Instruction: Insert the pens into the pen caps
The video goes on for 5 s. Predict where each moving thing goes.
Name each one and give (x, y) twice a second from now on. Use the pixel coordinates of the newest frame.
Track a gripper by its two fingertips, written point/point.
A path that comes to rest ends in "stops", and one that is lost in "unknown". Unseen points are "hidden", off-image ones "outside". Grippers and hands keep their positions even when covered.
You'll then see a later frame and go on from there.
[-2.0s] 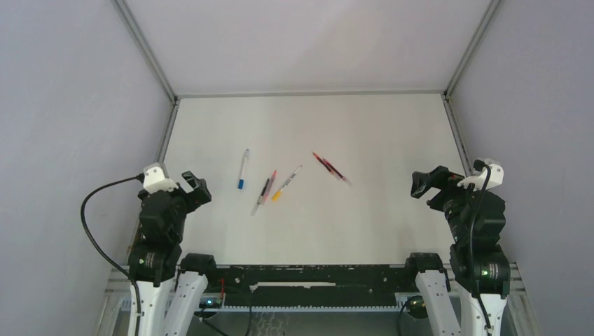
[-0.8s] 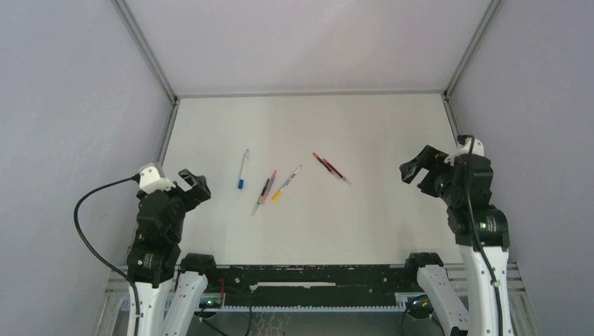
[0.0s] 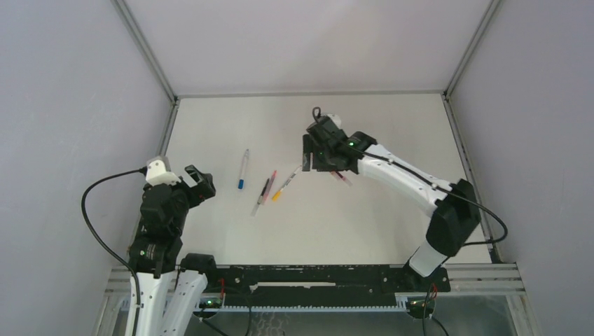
white marker pen: (289, 181) (289, 181) (289, 181) (289, 181) (289, 181) (291, 181) (294, 182) (300, 186) (301, 182) (302, 174) (299, 176)
yellow pen cap: (277, 196) (277, 196) (277, 196) (277, 196) (278, 196) (282, 198) (286, 200) (294, 206) (297, 202) stops
robot's left gripper: (184, 186)/(210, 175) (183, 187)/(209, 176) (184, 187)/(210, 176) (184, 187)/(210, 176) (185, 187)/(211, 176) (185, 186)/(211, 176) (187, 185)/(213, 176) (227, 188)/(244, 181) (264, 195)/(276, 190) (279, 192)/(289, 191) (291, 187)/(298, 188)
robot's right gripper: (307, 166)/(328, 166) (286, 167)/(302, 176) (285, 171)/(298, 179) (286, 177)/(298, 183) (290, 178)/(296, 181) (293, 179)/(293, 179) (298, 181)/(298, 181) (303, 185)/(303, 185) (303, 177)/(303, 177) (304, 170)/(304, 170) (300, 172)/(300, 172)

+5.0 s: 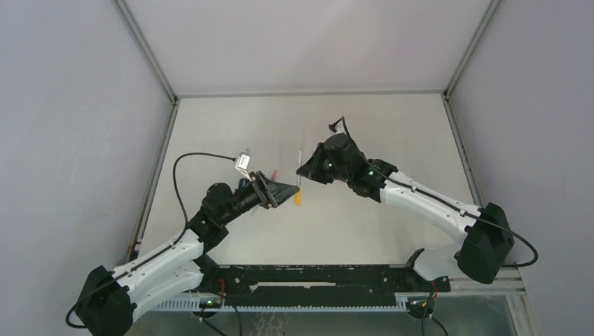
white marker pen: (299, 175) (294, 178) (291, 181) (291, 181) (291, 181) (292, 182) (293, 183) (293, 186) (292, 186) (276, 176) (249, 172)
yellow pen cap: (298, 199) (294, 201) (292, 205) (289, 206) (287, 207) (287, 208) (287, 210) (288, 212) (287, 211) (277, 202) (261, 201)
robot's left gripper: (291, 188)/(298, 188) (296, 187)/(300, 188) (297, 187)/(299, 187) (297, 187)/(298, 187) (296, 187)/(297, 188) (298, 190)/(299, 191) (297, 191)/(300, 192) (298, 191)/(300, 192) (298, 191)/(299, 191) (286, 179)/(286, 179) (259, 171)/(259, 172)
robot's right gripper: (300, 172)/(300, 172) (295, 175)/(295, 175) (292, 178)/(292, 178) (292, 178)/(294, 178) (293, 174)/(302, 175) (292, 173)/(297, 174) (292, 175)/(293, 175) (291, 177)/(292, 177) (290, 177)/(298, 177) (301, 178)/(314, 177) (275, 211)/(284, 199)

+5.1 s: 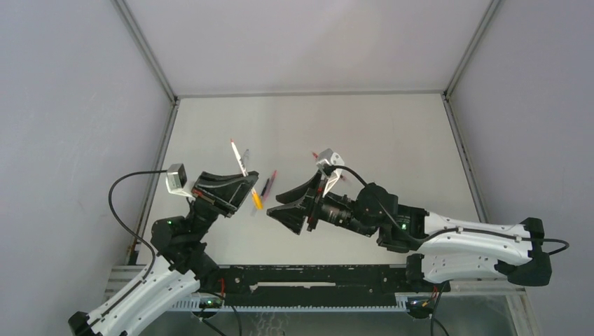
white marker pen: (245, 172) (243, 176) (245, 179) (245, 179) (245, 179) (247, 182) (250, 188) (228, 181) (223, 177) (249, 190) (270, 211)
yellow pen cap: (258, 201) (255, 206) (255, 208) (255, 209) (254, 209) (255, 212) (257, 218) (267, 248) (288, 250) (315, 216) (339, 197)
robot's left gripper: (258, 173)/(258, 174) (257, 180)/(257, 182) (259, 182)/(258, 184) (259, 184)/(258, 185) (258, 182)/(258, 183) (260, 185)/(260, 187) (263, 191)/(263, 193) (243, 178)/(243, 180) (234, 175)/(234, 177) (263, 199)/(264, 200) (272, 221)/(273, 222)
robot's right gripper: (268, 211)/(277, 197) (256, 212)/(261, 198) (251, 216)/(255, 205) (253, 209)/(253, 209) (253, 211)/(253, 211) (254, 216)/(254, 216) (258, 222)/(258, 222) (263, 259)/(263, 259) (286, 252)/(286, 252) (317, 210)/(317, 210) (340, 193)/(340, 193)

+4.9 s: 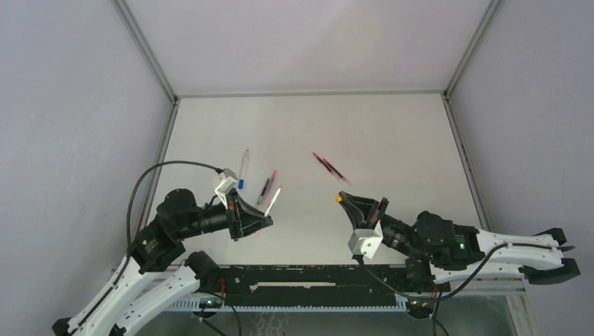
white marker pen: (269, 210) (273, 212) (278, 208) (281, 205) (282, 200) stops
yellow pen cap: (339, 199) (336, 186) (327, 174) (318, 169) (312, 173) stops
robot's left gripper: (272, 219)/(273, 220) (273, 229)/(274, 230) (277, 213)/(278, 214) (279, 214)/(280, 215) (282, 209)/(283, 210) stops
robot's right gripper: (338, 195)/(338, 195) (336, 174)/(336, 174) (330, 164)/(330, 164) (315, 167)/(315, 167) (310, 171)/(310, 171) stops

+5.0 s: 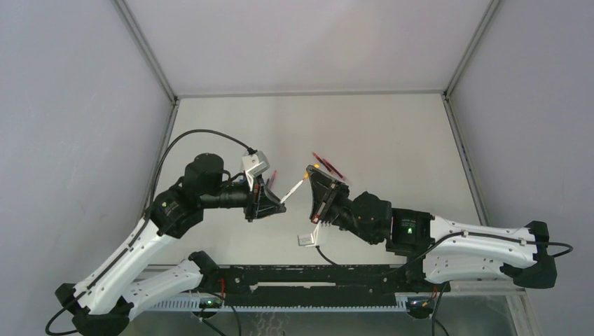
white marker pen: (285, 198) (286, 197) (286, 196) (287, 196) (288, 195) (288, 196) (286, 200) (283, 208) (282, 215) (280, 221) (279, 228)
yellow pen cap: (311, 172) (310, 173) (308, 174) (306, 176) (303, 177) (302, 177) (300, 182) (296, 190) (295, 196) (293, 203) (291, 210)
robot's left gripper: (285, 206)/(285, 208) (286, 206)/(286, 208) (286, 206)/(287, 207) (287, 204)/(288, 205) (289, 203)/(290, 204) (290, 204)/(291, 205) (287, 209)/(288, 210) (284, 215)/(285, 217) (285, 224)/(285, 225) (282, 232)/(282, 233) (280, 236)/(281, 237)
robot's right gripper: (309, 169)/(309, 169) (307, 171)/(307, 171) (306, 172)/(306, 172) (303, 173)/(303, 173) (300, 175)/(300, 175) (299, 176)/(299, 176) (296, 182)/(296, 182) (291, 189)/(291, 189) (292, 199)/(292, 199) (290, 209)/(290, 209) (287, 212)/(287, 212)

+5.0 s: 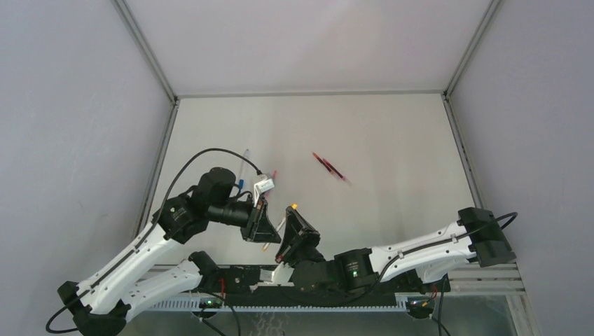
white marker pen: (278, 228) (282, 224) (285, 211) (286, 193) (265, 192) (255, 196) (259, 198) (268, 198) (273, 199) stops
yellow pen cap: (291, 211) (293, 206) (293, 193) (291, 174) (263, 176) (249, 182) (253, 186) (265, 183) (272, 184) hidden hidden
robot's left gripper: (281, 236)/(281, 237) (286, 232)/(286, 233) (291, 221)/(291, 222) (293, 198)/(294, 199) (272, 191)/(273, 193) (263, 192)/(264, 194) (268, 195)/(269, 198) (279, 199)/(279, 201) (284, 202)/(284, 204) stops
robot's right gripper: (287, 212)/(287, 212) (290, 208)/(290, 208) (287, 208)/(285, 208) (277, 229)/(273, 229) (306, 209)/(306, 204) (335, 159)/(344, 152) (308, 173)/(314, 164) (289, 157)/(296, 145) (259, 165)/(269, 154) (253, 177)/(261, 167) (258, 172)/(258, 172)

